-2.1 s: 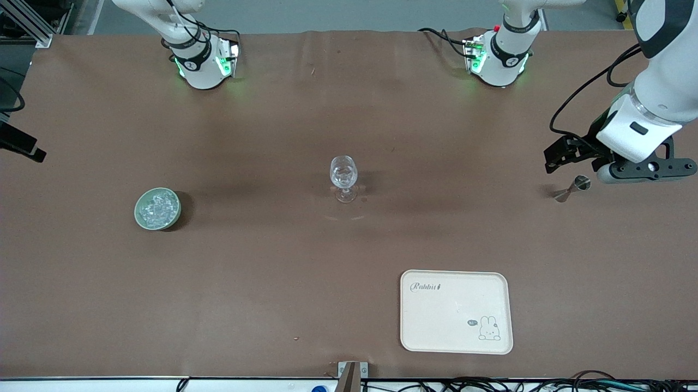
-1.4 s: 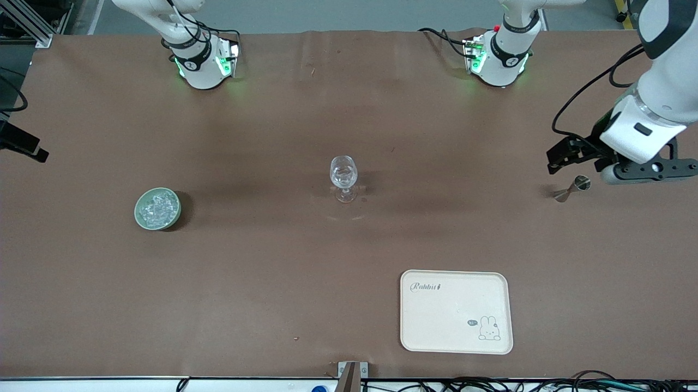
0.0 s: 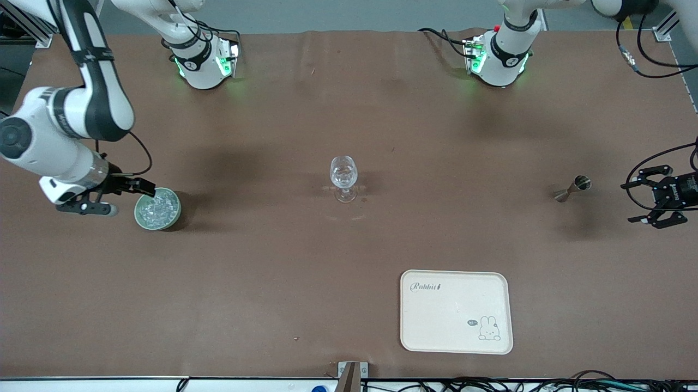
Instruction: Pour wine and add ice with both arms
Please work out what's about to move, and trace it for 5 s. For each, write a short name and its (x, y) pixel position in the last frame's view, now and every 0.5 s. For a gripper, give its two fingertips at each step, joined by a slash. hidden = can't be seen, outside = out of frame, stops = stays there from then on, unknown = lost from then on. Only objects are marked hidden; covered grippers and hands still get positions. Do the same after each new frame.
steel jigger: (573, 189) (573, 189) (573, 189) (573, 189) (573, 189) (573, 189) (569, 185) (571, 181) (541, 181) (495, 179) (444, 179)
clear ice cube: (159, 205) (159, 205) (159, 205) (159, 205) (159, 205) (159, 205) (159, 205) (157, 203) (146, 201) (112, 192) (58, 174)
robot's left gripper: (630, 220)/(622, 189) (612, 214)/(606, 185) (596, 204)/(592, 178) (581, 202)/(575, 177) (570, 199)/(565, 178) (568, 198)/(564, 182) (564, 190)/(563, 184) (566, 186)/(565, 180) (537, 186)/(536, 180) (487, 188)/(488, 181) (437, 184)/(438, 177)
robot's right gripper: (120, 191)/(151, 193) (135, 195)/(164, 196) (143, 199)/(164, 198) (147, 201)/(166, 200) (147, 201)/(164, 201) (149, 202)/(162, 202) (152, 203)/(160, 203) (148, 200)/(157, 200) (138, 200)/(146, 200) (108, 193)/(118, 194) (46, 170)/(58, 171)

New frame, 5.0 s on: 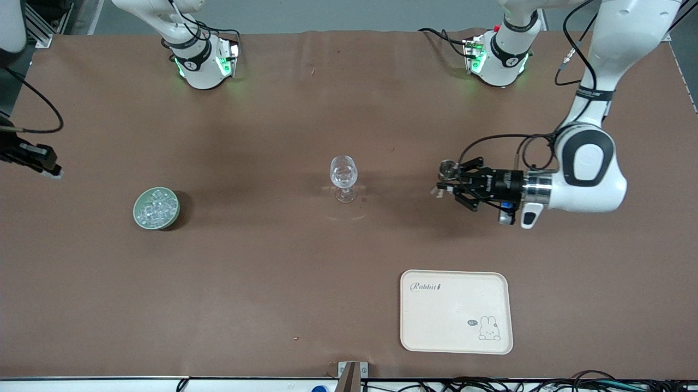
steel jigger: (444, 179) (404, 168) (380, 159) (366, 161) (360, 164) (356, 167) (354, 166) (353, 165) (357, 165) (388, 180) (453, 235)
clear ice cube: (58, 174) (38, 152) (31, 150) (34, 149) (37, 147) (40, 149) (43, 152) (44, 154) (55, 154) (122, 153) (238, 149)
robot's left gripper: (438, 185)/(439, 177) (399, 174)/(400, 167) (378, 170)/(380, 164) (367, 173)/(369, 167) (366, 178)/(368, 172) (362, 180)/(364, 174) (362, 181)/(365, 175) (361, 180)/(364, 174) (359, 178)/(362, 171) (389, 191)/(390, 184) (449, 245)/(447, 237)
robot's right gripper: (47, 170)/(58, 172) (25, 145)/(36, 147) (17, 144)/(29, 146) (19, 144)/(32, 146) (24, 141)/(36, 143) (25, 142)/(37, 144) (30, 147)/(42, 148) (30, 148)/(42, 150) (32, 149)/(44, 151) (114, 145)/(124, 149) (233, 142)/(243, 147)

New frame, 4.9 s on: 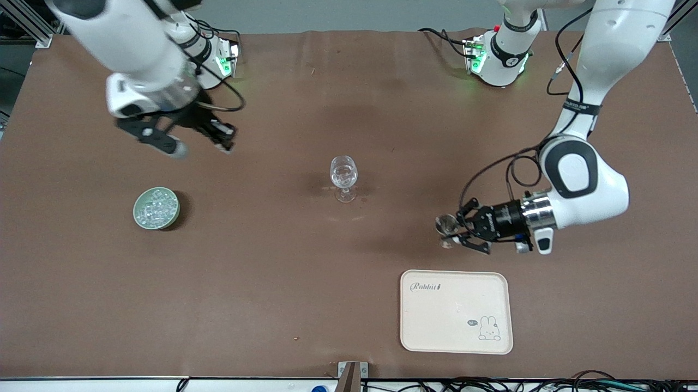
steel jigger: (446, 229) (492, 270) (493, 291) (481, 291) (476, 290) stops
clear ice cube: (227, 149) (301, 151) (337, 164) (347, 168) (348, 168) (349, 168) (345, 176) stops
robot's left gripper: (442, 238)/(440, 230) (489, 279)/(486, 271) (490, 300)/(486, 293) (479, 299)/(475, 292) (474, 299)/(467, 285) (500, 301)/(489, 270) (523, 289)/(524, 260) (562, 290)/(570, 262) (573, 230)/(603, 221) (573, 171)/(614, 175) (558, 146)/(605, 152)
robot's right gripper: (218, 141)/(227, 146) (298, 144)/(307, 149) (328, 156)/(335, 161) (336, 158)/(344, 163) (340, 155)/(348, 160) (340, 154)/(351, 160) (331, 148)/(359, 165) (267, 161)/(298, 181) (100, 179)/(139, 198) (17, 176)/(59, 188) (9, 159)/(53, 166)

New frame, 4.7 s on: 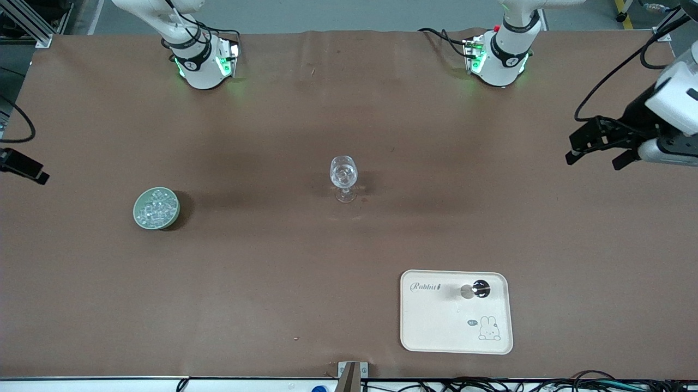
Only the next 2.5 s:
robot's left gripper: (568, 161)/(612, 166) (558, 138)/(605, 144) (568, 129)/(616, 135) stops
robot's right gripper: (1, 169)/(45, 179) (13, 159)/(58, 166) stops

